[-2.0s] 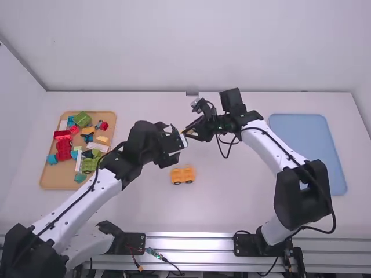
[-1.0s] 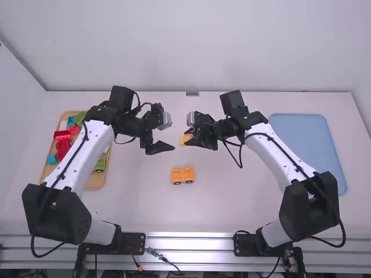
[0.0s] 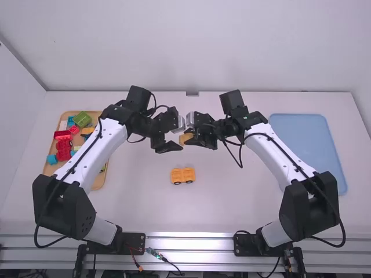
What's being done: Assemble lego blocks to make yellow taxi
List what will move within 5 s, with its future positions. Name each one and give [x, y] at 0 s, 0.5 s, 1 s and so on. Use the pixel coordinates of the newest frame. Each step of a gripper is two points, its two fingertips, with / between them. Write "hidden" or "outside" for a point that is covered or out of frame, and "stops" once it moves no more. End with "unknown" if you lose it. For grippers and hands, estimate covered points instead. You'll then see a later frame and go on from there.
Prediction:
small yellow lego block: [187, 139] [186, 139] [186, 139] [186, 138] [186, 138] [186, 138] [185, 137] [193, 145] [208, 158] [216, 168] [216, 172]
robot's left gripper: [181, 128]/[182, 147] [181, 130]/[182, 149] [182, 131]/[183, 147] [183, 133]/[183, 145] [183, 136]/[183, 144] [183, 136]/[183, 143] [183, 136]/[183, 142] [187, 135]/[188, 142] [208, 151]/[209, 157] [208, 162]/[210, 168] [212, 176]/[212, 182]
robot's right gripper: [185, 142]/[185, 134] [184, 142]/[184, 134] [184, 142]/[184, 135] [184, 142]/[184, 135] [184, 142]/[184, 134] [184, 142]/[184, 134] [185, 151]/[184, 126] [224, 122]/[240, 103] [253, 126]/[274, 117] [254, 125]/[277, 115] [256, 124]/[280, 115]

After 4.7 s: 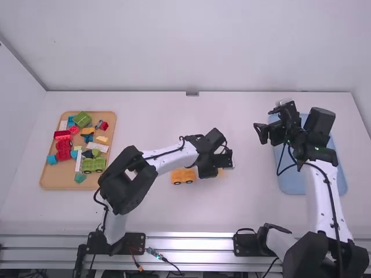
small yellow lego block: [219, 172] [215, 173] [213, 173] stops
robot's left gripper: [213, 168]/[214, 174] [210, 173]/[211, 180] [208, 165]/[211, 187] [198, 138]/[201, 163] [175, 147]/[181, 172] [178, 153]/[182, 178] [176, 152]/[181, 177] [167, 142]/[172, 166] stops
robot's right gripper: [254, 125]/[278, 115] [256, 124]/[280, 115] [252, 124]/[275, 115] [245, 135]/[265, 121] [221, 166]/[232, 145] [216, 170]/[223, 148] [215, 172]/[221, 152] [215, 181]/[217, 160] [214, 184]/[215, 163] [210, 182]/[211, 163] [210, 175]/[211, 169]

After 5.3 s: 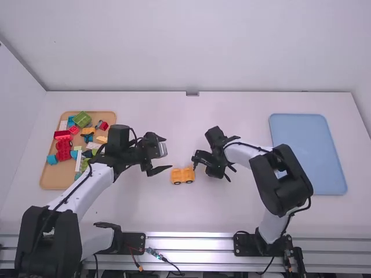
robot's left gripper: [166, 140]/[171, 165] [165, 136]/[172, 160] [165, 136]/[172, 160] [164, 137]/[171, 161] [163, 135]/[171, 159] [163, 136]/[170, 160] [168, 140]/[173, 164] [175, 147]/[178, 170] [175, 156]/[180, 179] [173, 164]/[178, 187] [179, 161]/[181, 184]
robot's right gripper: [210, 174]/[212, 168] [207, 169]/[211, 164] [208, 171]/[212, 167] [212, 173]/[214, 166] [213, 178]/[216, 157] [209, 176]/[211, 154] [212, 165]/[216, 142] [210, 179]/[216, 157] [211, 176]/[218, 154] [210, 181]/[215, 159] [211, 179]/[215, 158]

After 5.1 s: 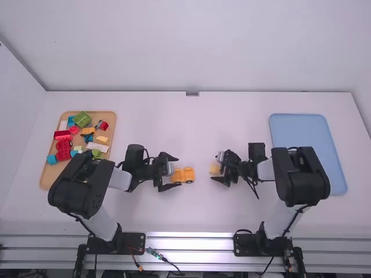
small yellow lego block: [215, 169] [215, 169] [215, 169] [215, 169] [215, 169] [215, 168] [215, 168] [212, 168] [207, 168] [202, 168] [197, 169]
robot's left gripper: [179, 160]/[181, 183] [177, 165]/[180, 188] [178, 161]/[181, 184] [178, 162]/[181, 184] [177, 163]/[180, 185] [179, 162]/[182, 184] [184, 165]/[186, 184] stops
robot's right gripper: [211, 178]/[216, 157] [211, 174]/[213, 160] [211, 174]/[213, 163] [212, 172]/[213, 164] [212, 171]/[213, 165] [212, 171]/[213, 165] [212, 171]/[213, 165] [211, 171]/[212, 165] [209, 172]/[210, 165] [199, 171]/[199, 165] [196, 173]/[196, 167]

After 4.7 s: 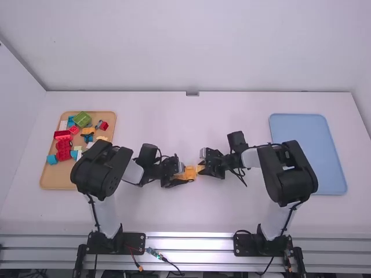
small yellow lego block: [200, 169] [196, 169] [191, 170] stops
robot's right gripper: [199, 172]/[199, 166] [193, 173]/[193, 167] [190, 174]/[190, 168] [187, 172]/[187, 165] [189, 174]/[188, 167] [188, 173]/[188, 167] [189, 176]/[188, 163] [191, 166]/[191, 166] [189, 168]/[189, 168] [187, 170]/[187, 170] [185, 170]/[185, 170]

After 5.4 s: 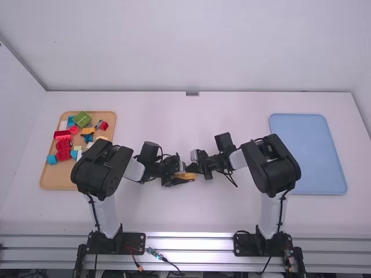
robot's left gripper: [186, 167]/[187, 180] [186, 167]/[187, 180] [186, 162]/[188, 184] [172, 164]/[176, 185] [129, 132]/[146, 148] [94, 131]/[119, 133] [70, 125]/[95, 117] [83, 127]/[104, 115] [86, 138]/[102, 122] [96, 137]/[109, 119] [96, 143]/[109, 125]
robot's right gripper: [185, 172]/[185, 172] [204, 160]/[204, 156] [214, 155]/[226, 136] [216, 144]/[229, 126] [216, 139]/[230, 120] [220, 136]/[235, 118] [222, 134]/[238, 117] stops

